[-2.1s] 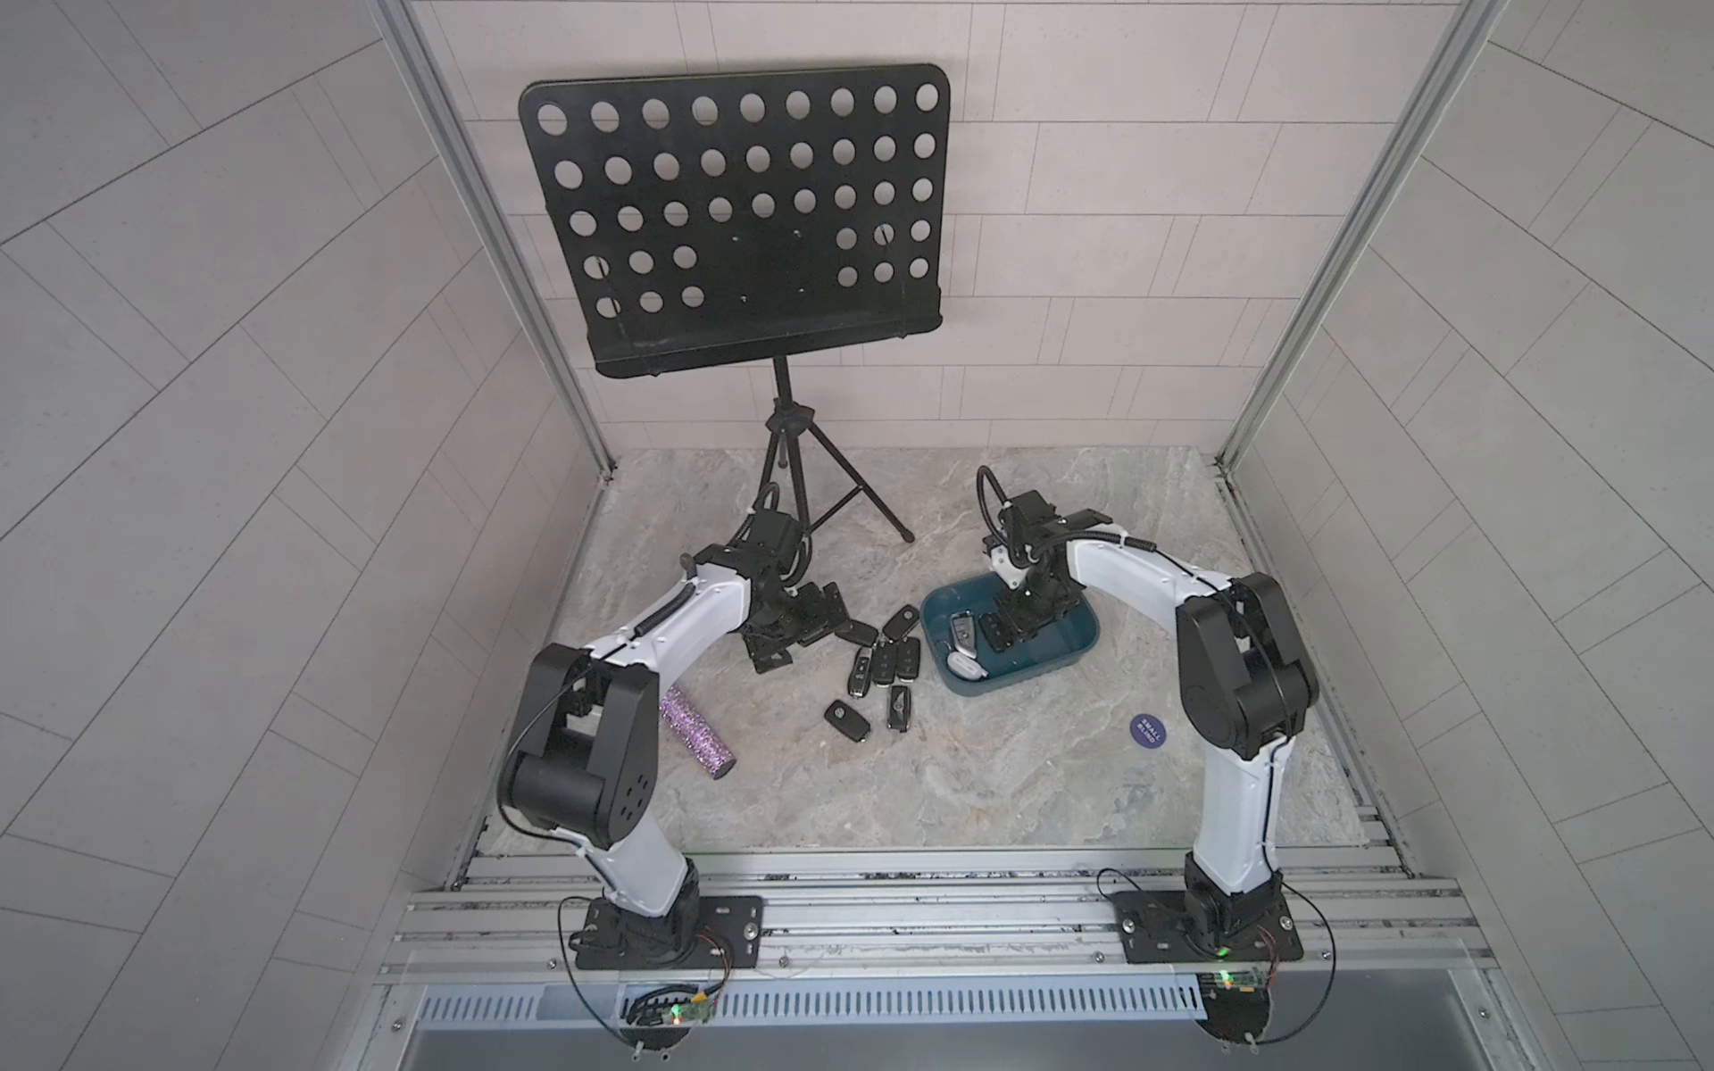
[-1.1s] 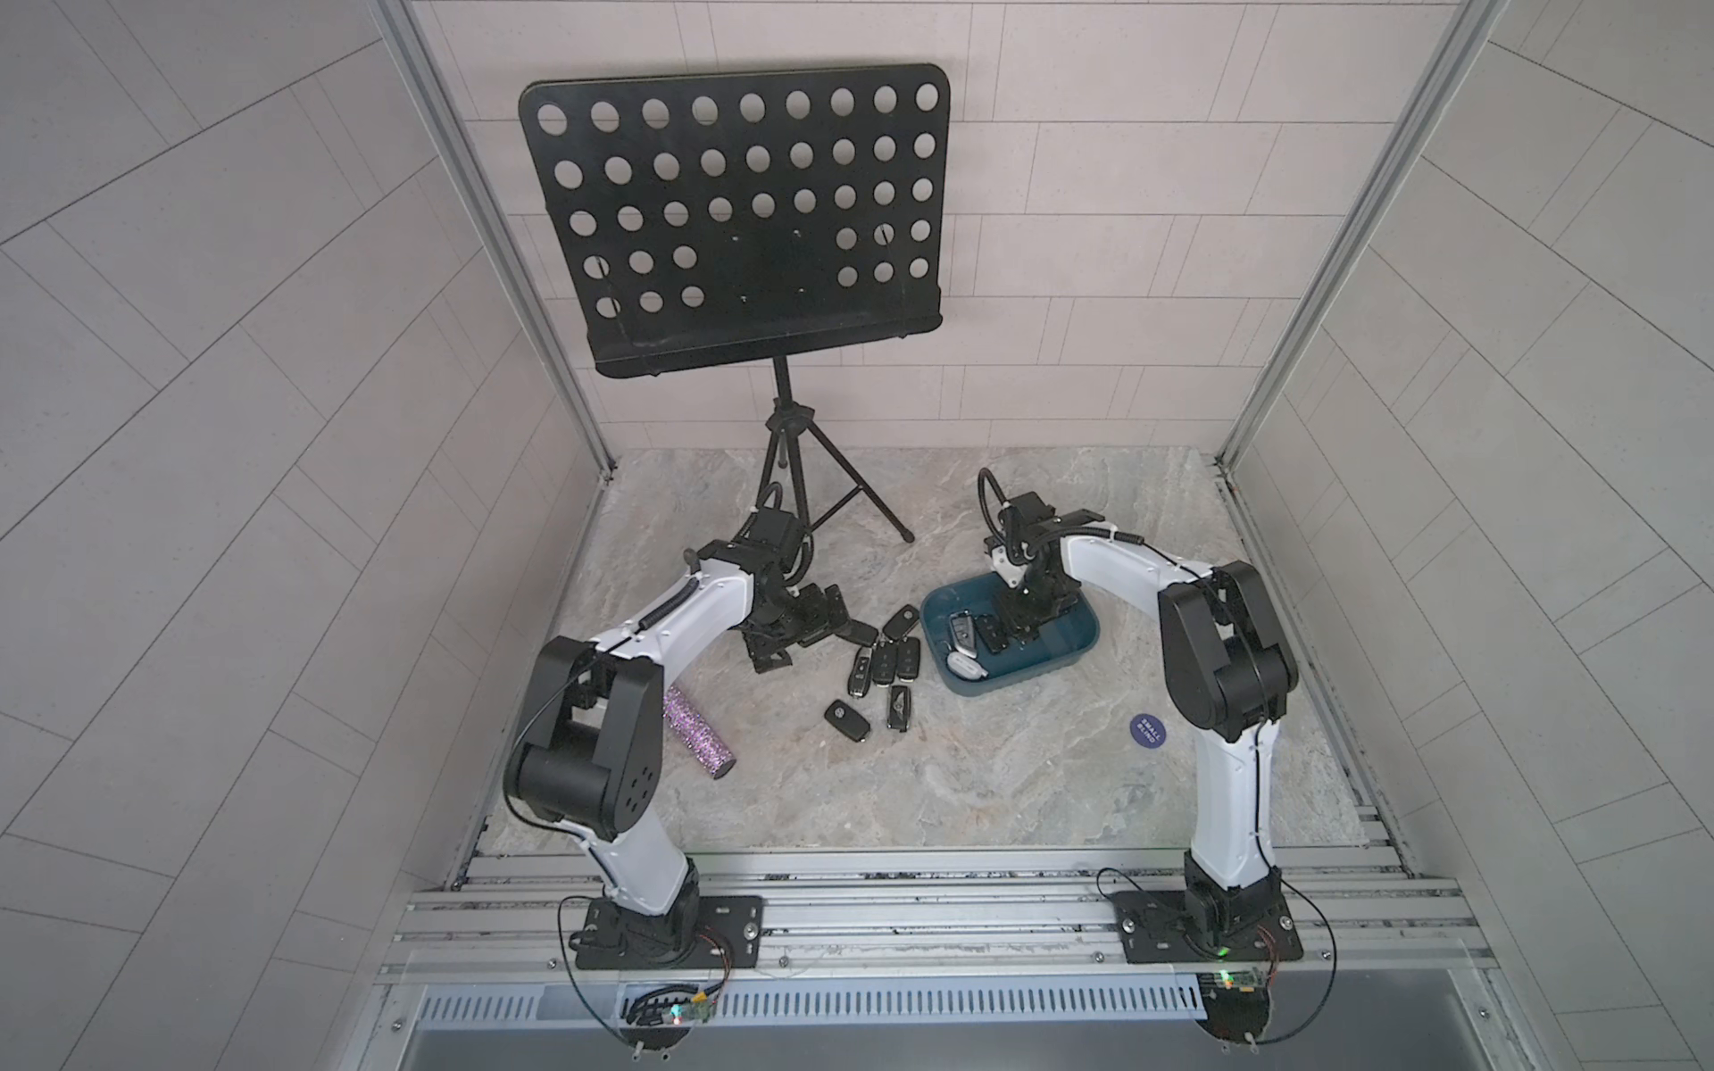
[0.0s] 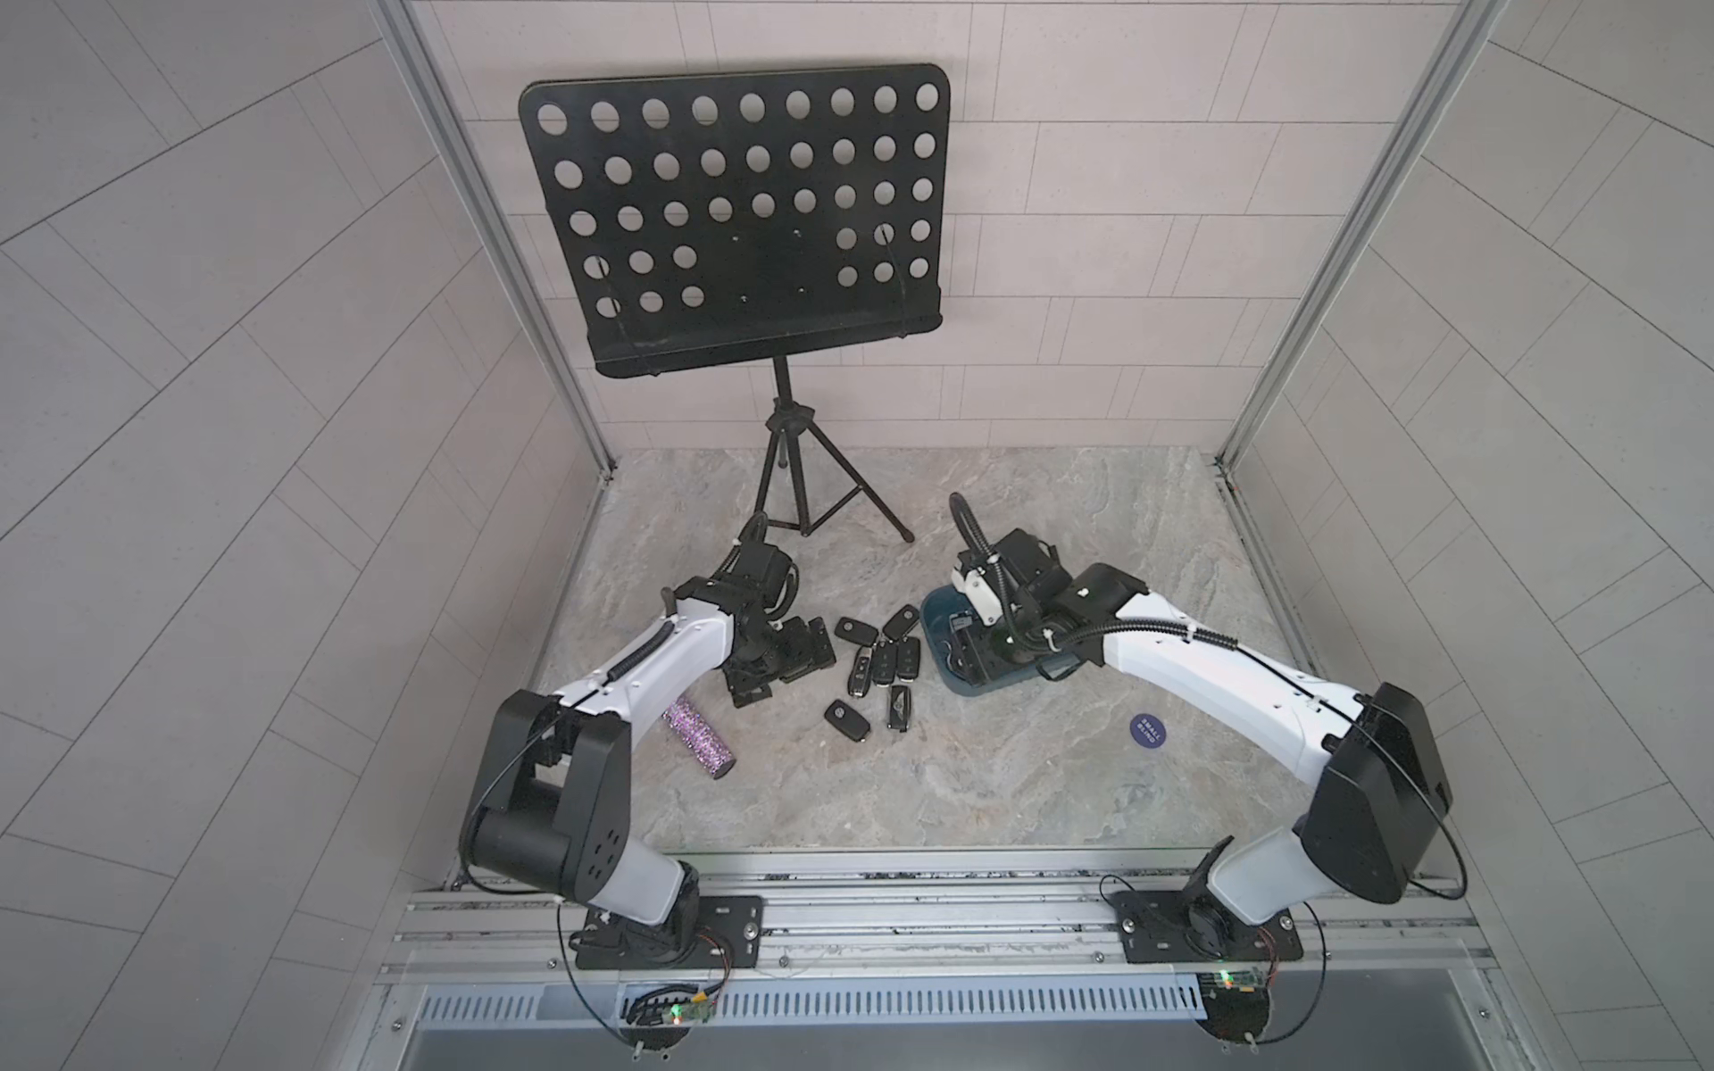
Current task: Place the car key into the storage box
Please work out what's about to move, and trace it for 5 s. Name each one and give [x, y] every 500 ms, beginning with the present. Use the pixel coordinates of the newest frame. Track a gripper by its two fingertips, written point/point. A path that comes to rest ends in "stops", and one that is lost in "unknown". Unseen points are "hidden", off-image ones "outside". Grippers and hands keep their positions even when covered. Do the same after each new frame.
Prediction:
black and silver car key: [900, 707] [900, 707] [900, 707] [900, 707] [900, 707] [899, 705] [895, 700] [929, 653] [1015, 600] [1052, 603] [1045, 619]
left gripper: [755, 699]/[833, 659] [737, 708]/[812, 665] [723, 715]/[795, 672] [720, 715]/[792, 673] [718, 715]/[790, 675] [718, 716]/[791, 675] [720, 719]/[792, 677] [741, 690]/[814, 647] [794, 650]/[869, 613] [814, 635]/[889, 605] [812, 639]/[889, 610]
right gripper: [959, 664]/[986, 675] [892, 716]/[923, 729] [874, 722]/[914, 714] [881, 717]/[915, 712] [886, 715]/[913, 712] [885, 713]/[912, 711] [882, 708]/[909, 706] [916, 658]/[942, 656] [1002, 605]/[1026, 597] [1041, 609]/[1065, 598] [1035, 624]/[1059, 614]

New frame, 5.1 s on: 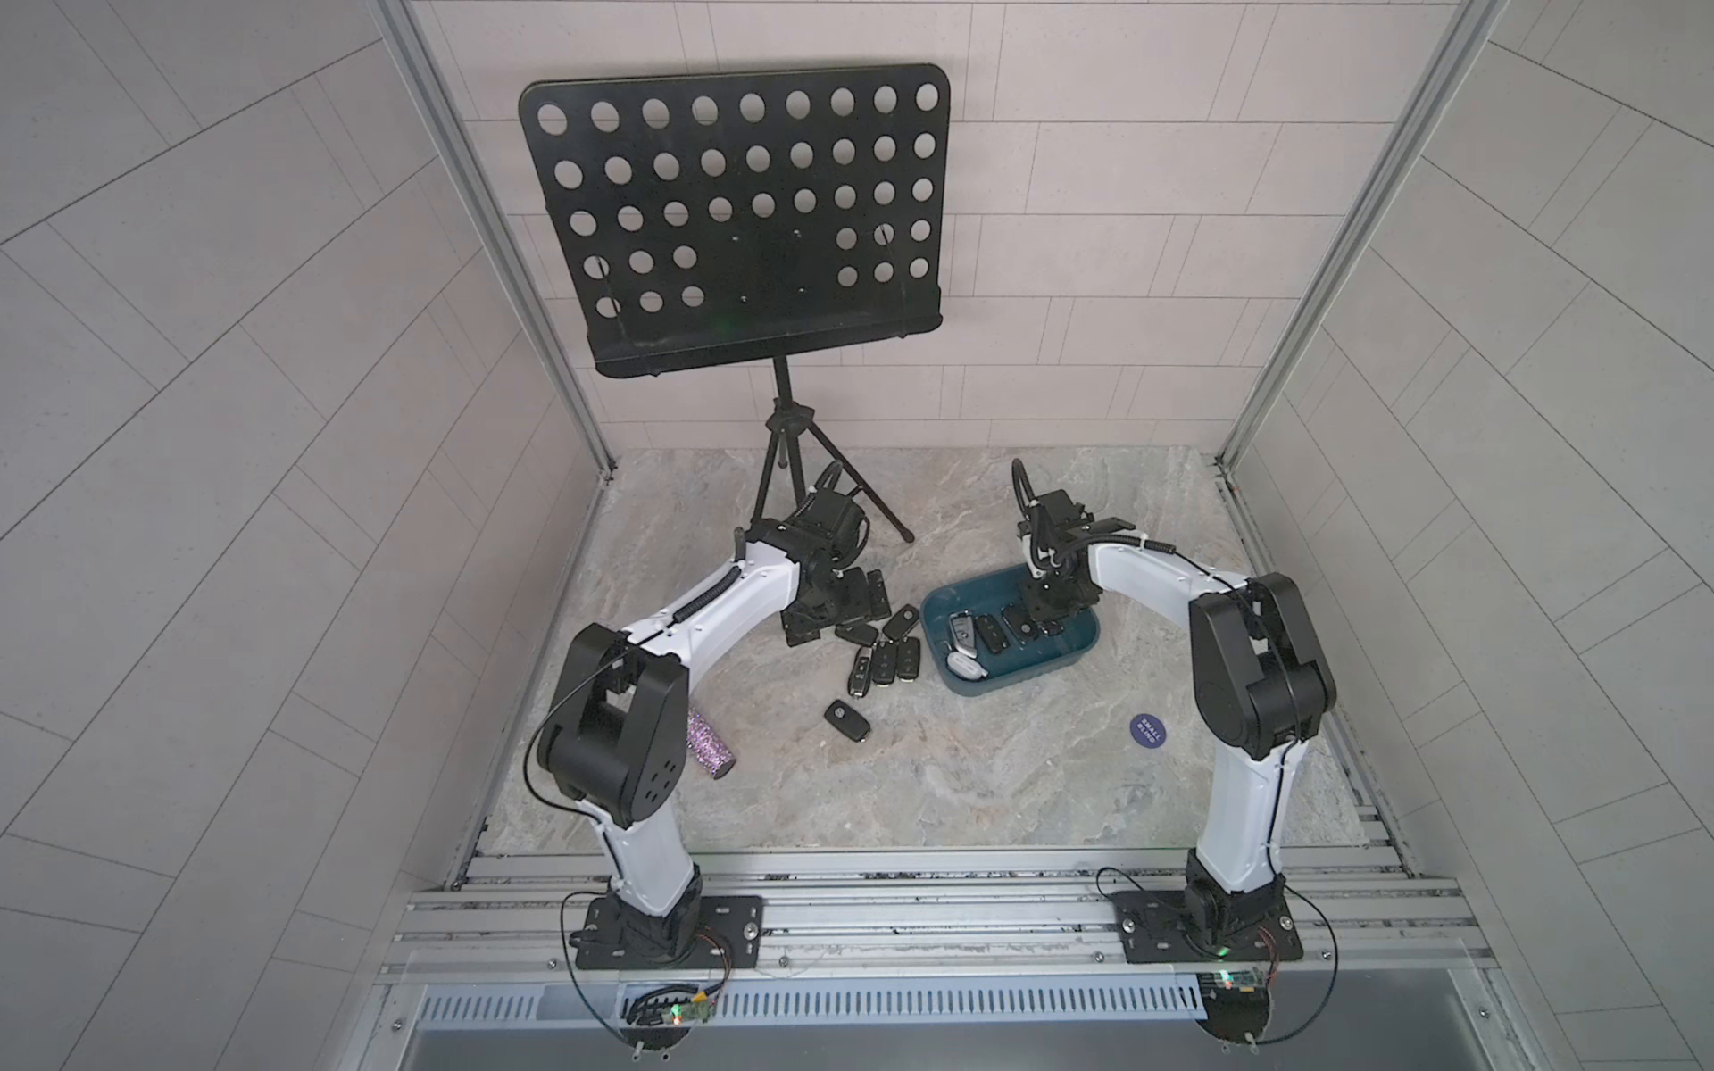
black car key: [857, 632] [857, 632] [857, 632] [857, 632] [857, 632] [857, 632] [859, 632] [856, 626] [853, 610] [893, 613] [959, 625]
left gripper: [811, 640]/[889, 610] [808, 640]/[886, 608] [801, 643]/[881, 610] [813, 655]/[888, 607] [829, 655]/[890, 605] [843, 645]/[881, 608] [850, 643]/[870, 619] [848, 637]/[864, 616] [845, 621]/[861, 602] [885, 623]/[904, 606] [948, 631]/[970, 620]
right gripper: [1034, 627]/[1058, 616] [1031, 624]/[1060, 613] [1026, 581]/[1058, 576] [1003, 594]/[1023, 611] [984, 621]/[1000, 643] [980, 621]/[996, 643] [980, 621]/[996, 643] [980, 621]/[996, 643] [982, 622]/[998, 644] [996, 624]/[1011, 649] [1018, 624]/[1029, 654]

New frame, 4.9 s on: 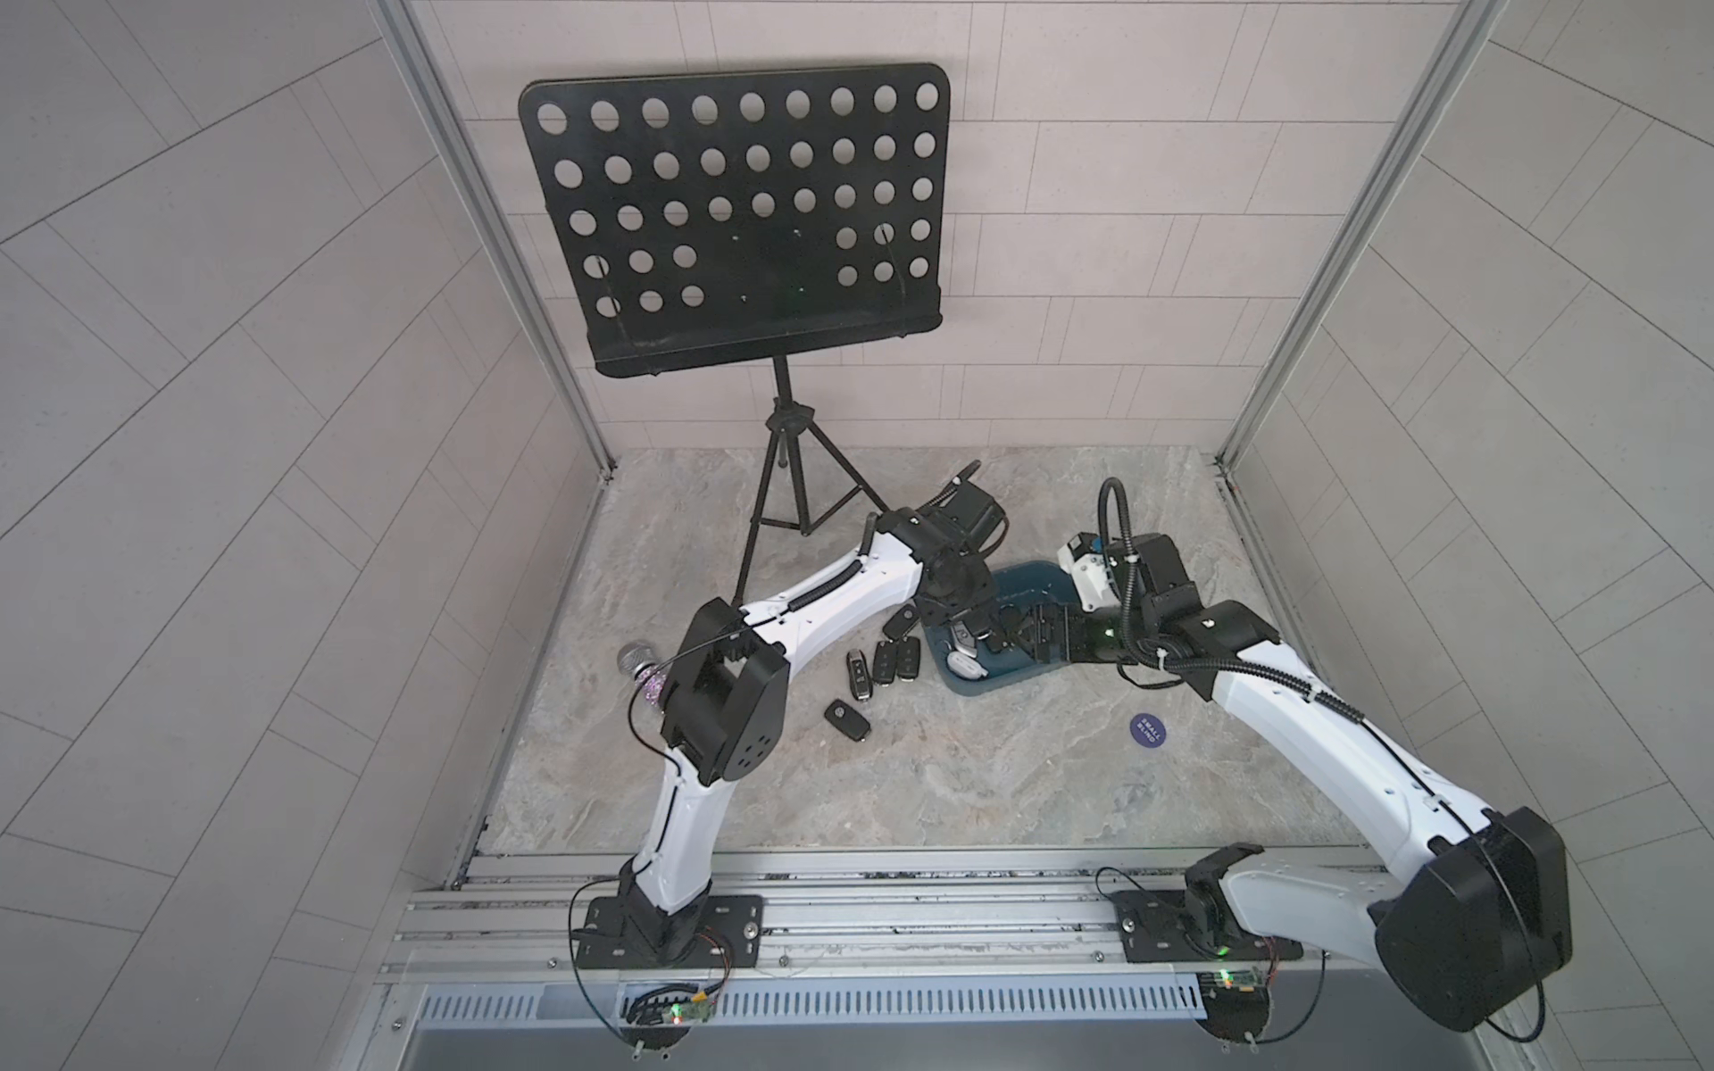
left gripper: [945, 627]/[967, 616] [955, 642]/[978, 631] [959, 649]/[984, 637] [950, 637]/[982, 623] [908, 618]/[955, 598] [789, 655]/[856, 614] [717, 695]/[799, 639] [714, 706]/[791, 647] stops
right gripper: [1018, 624]/[1028, 653] [1020, 624]/[1030, 655] [1020, 624]/[1031, 656] [1021, 626]/[1032, 658] [1008, 633]/[1021, 665] [935, 653]/[955, 683] [879, 667]/[908, 690] [882, 671]/[921, 675] stops

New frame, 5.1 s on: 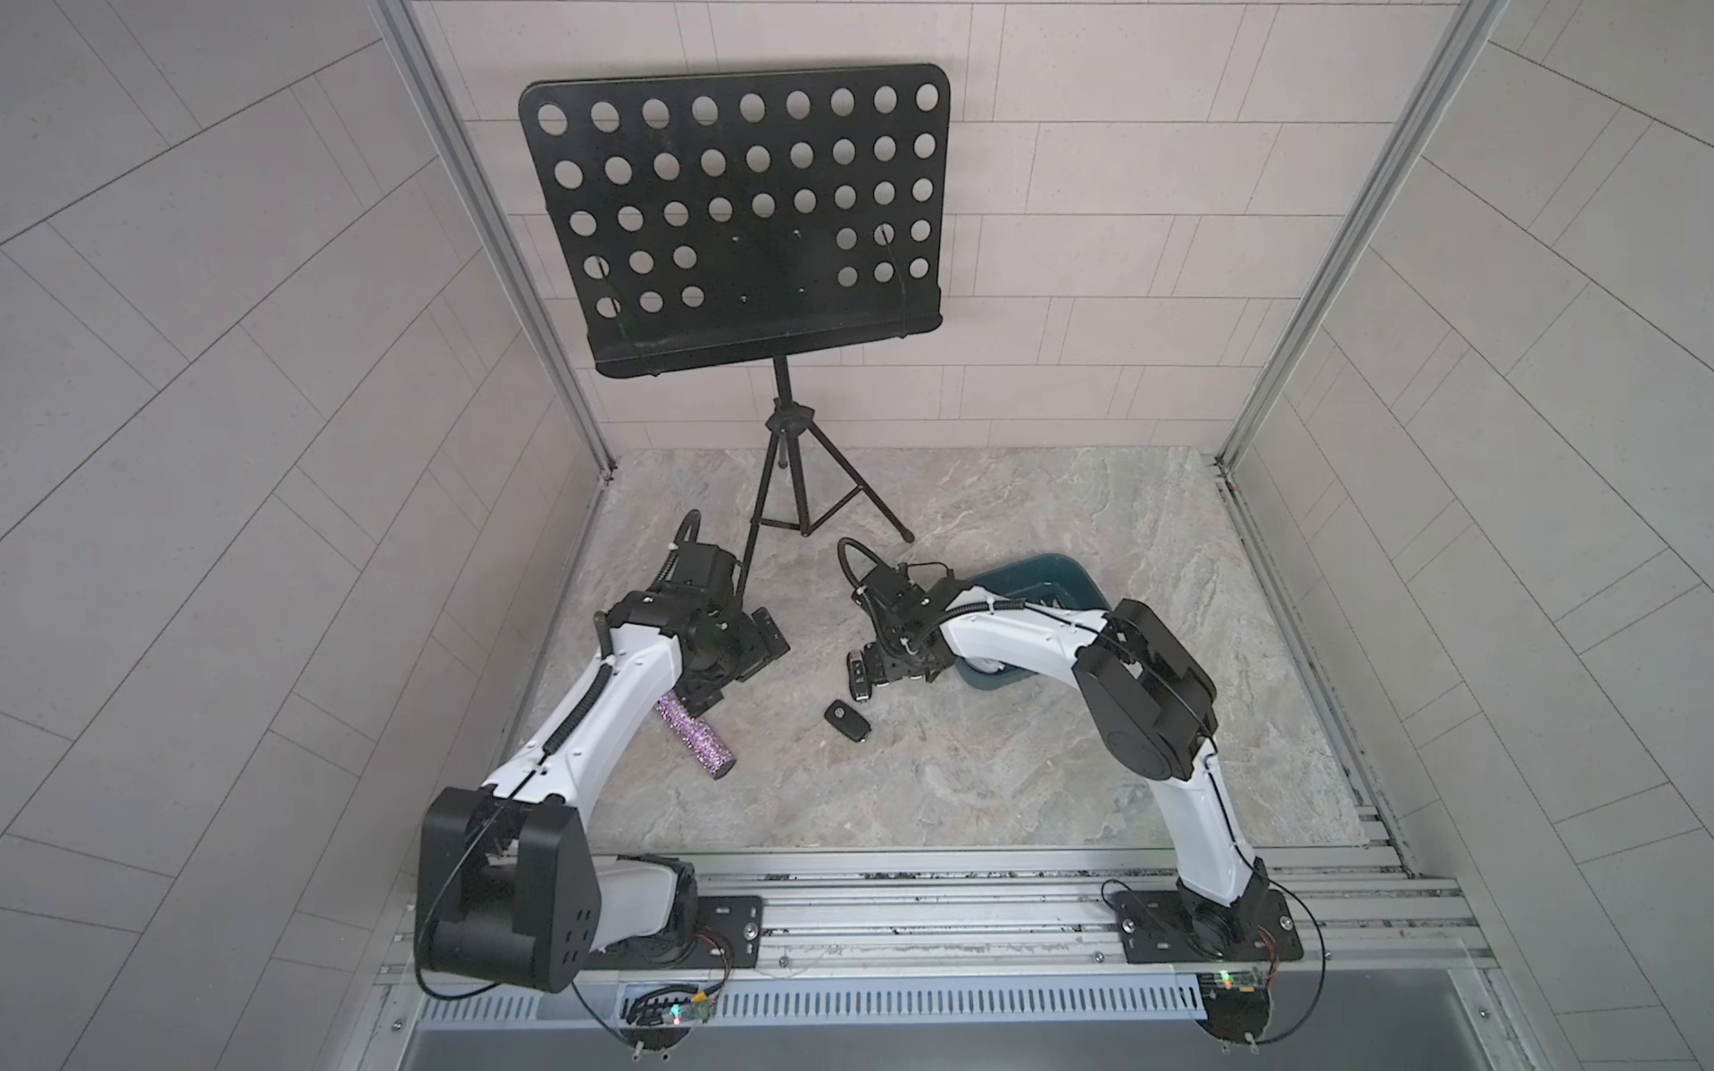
black car key: [908, 659] [908, 658] [908, 653] [940, 608] [1012, 600] [1010, 620] [1010, 627] [1010, 627] [1010, 627] hidden hidden
left gripper: [712, 710]/[787, 651] [712, 710]/[787, 651] [712, 710]/[787, 651] [718, 702]/[793, 643] [739, 688]/[814, 635] [739, 686]/[814, 632] [739, 685]/[814, 632] [739, 685]/[814, 632] [737, 689]/[812, 634] [727, 700]/[800, 642] [719, 708]/[788, 646]
right gripper: [895, 669]/[921, 664] [895, 666]/[921, 660] [895, 661]/[921, 656] [929, 616]/[953, 610] [1002, 605]/[1026, 597] [999, 625]/[1024, 615] [998, 633]/[1024, 621] [995, 629]/[1025, 616] [972, 620]/[1003, 615] [906, 646]/[936, 653] [869, 664]/[902, 666]

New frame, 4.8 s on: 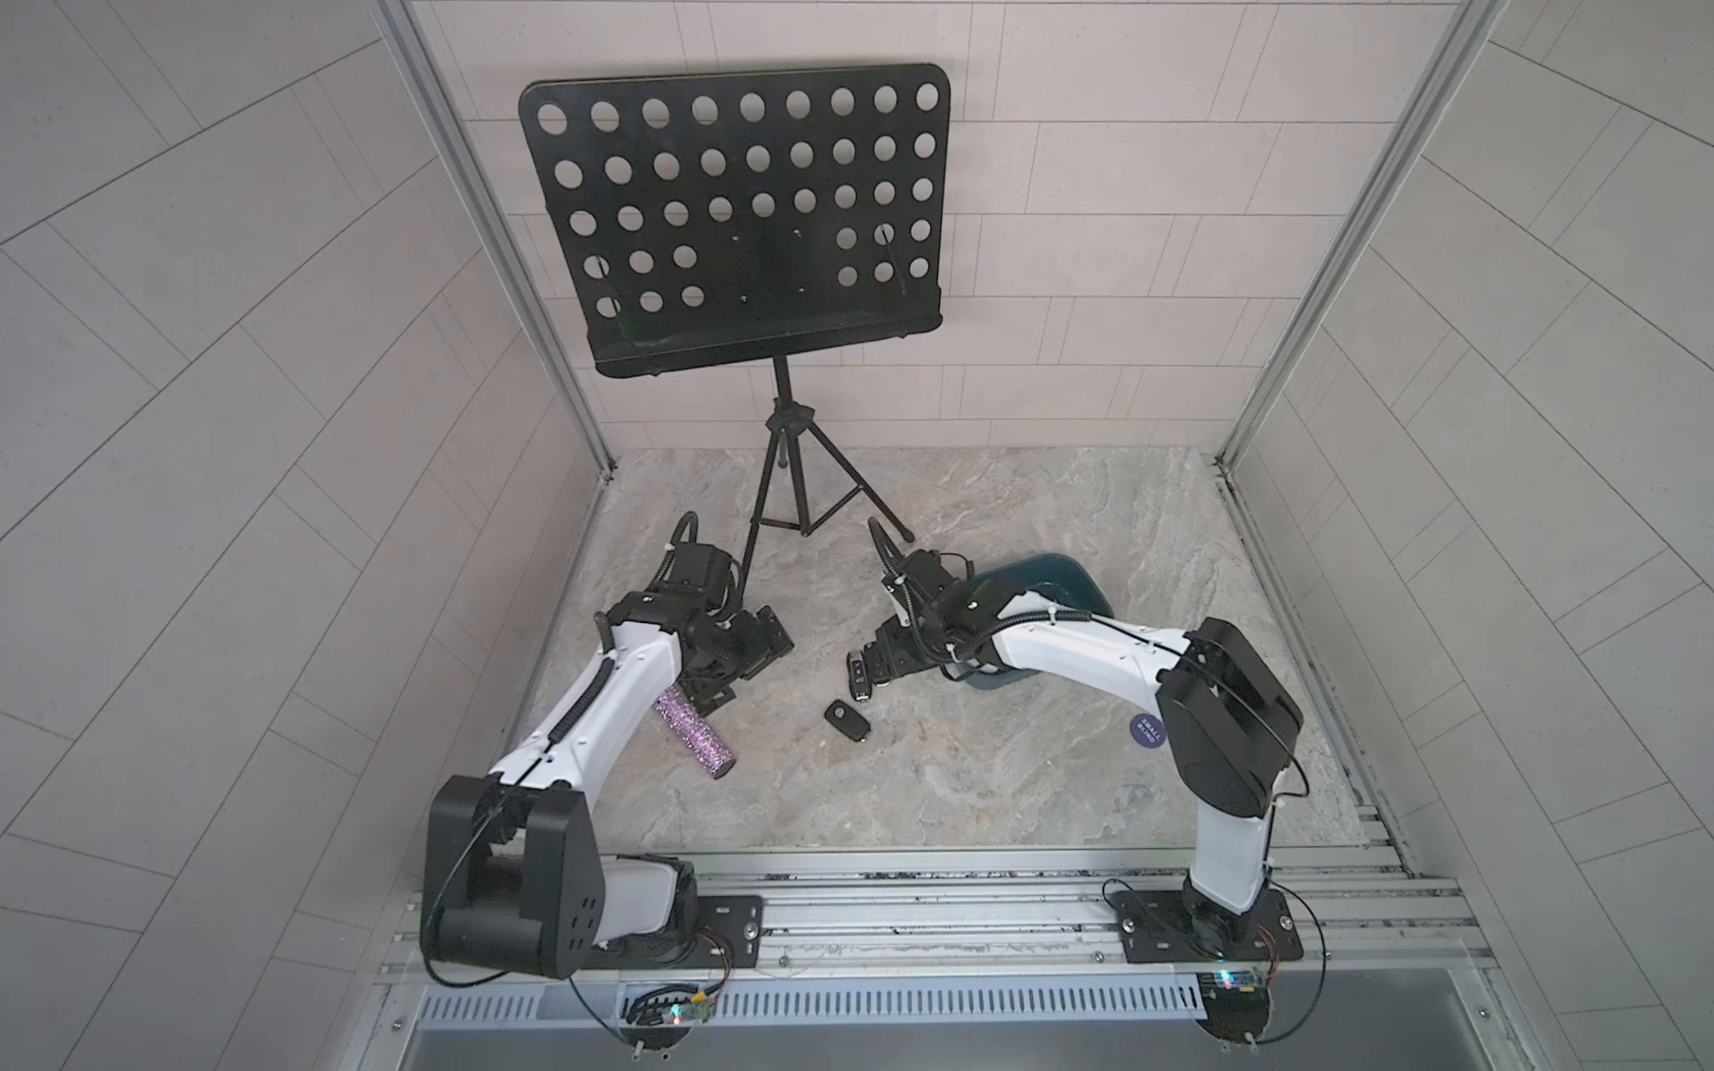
black car key: [878, 661] [878, 661] [878, 661] [878, 661] [878, 661] [878, 661] [900, 640] [951, 603] [1033, 584] [1049, 602] [1040, 617]
left gripper: [720, 707]/[790, 645] [718, 709]/[785, 648] [718, 710]/[785, 648] [718, 710]/[785, 648] [718, 710]/[785, 648] [718, 710]/[785, 648] [729, 707]/[796, 643] [755, 692]/[825, 629] [793, 663]/[865, 608] stops
right gripper: [870, 664]/[903, 669] [866, 664]/[900, 660] [865, 667]/[898, 662] [868, 669]/[894, 664] [868, 669]/[892, 664] [868, 669]/[892, 664] [889, 646]/[913, 641] [940, 608]/[965, 602] [1023, 589]/[1047, 581] [1038, 607]/[1062, 597] [1030, 622]/[1054, 611]

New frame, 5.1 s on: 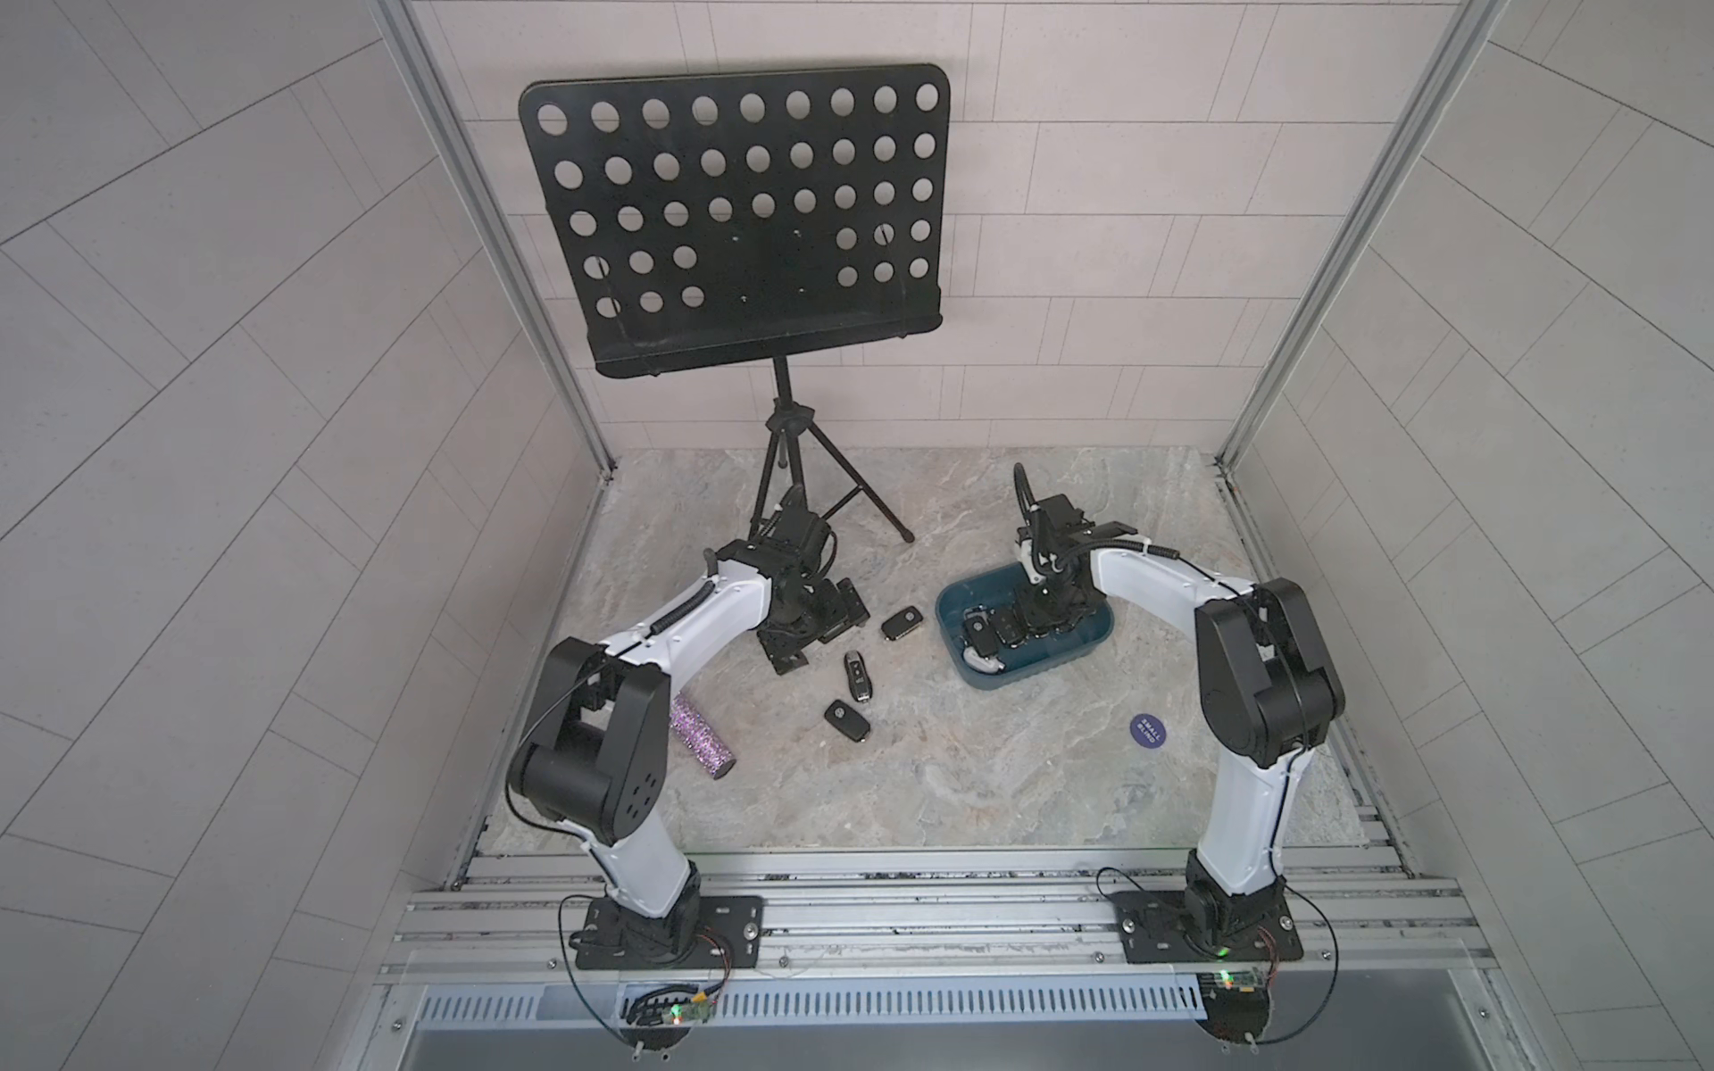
black and silver car key: [860, 675] [860, 675] [860, 675] [860, 675] [860, 675] [859, 675] [858, 675] [858, 675] [877, 669] [926, 655] [976, 640]
left gripper: [793, 669]/[868, 616] [791, 669]/[866, 618] [785, 677]/[862, 629] [791, 688]/[870, 650] [809, 685]/[884, 660] [823, 682]/[889, 668] [831, 682]/[882, 670] [839, 681]/[875, 673] [864, 674]/[890, 669] [914, 660]/[940, 653] [965, 645]/[989, 638]
right gripper: [1028, 624]/[1053, 613] [1026, 626]/[1055, 611] [1023, 602]/[1055, 592] [1005, 617]/[1024, 636] [995, 648]/[1017, 668] [989, 667]/[1013, 688] [991, 667]/[1015, 688] [993, 667]/[1017, 688] [999, 665]/[1022, 688] [1012, 662]/[1032, 688] [1026, 659]/[1042, 688]

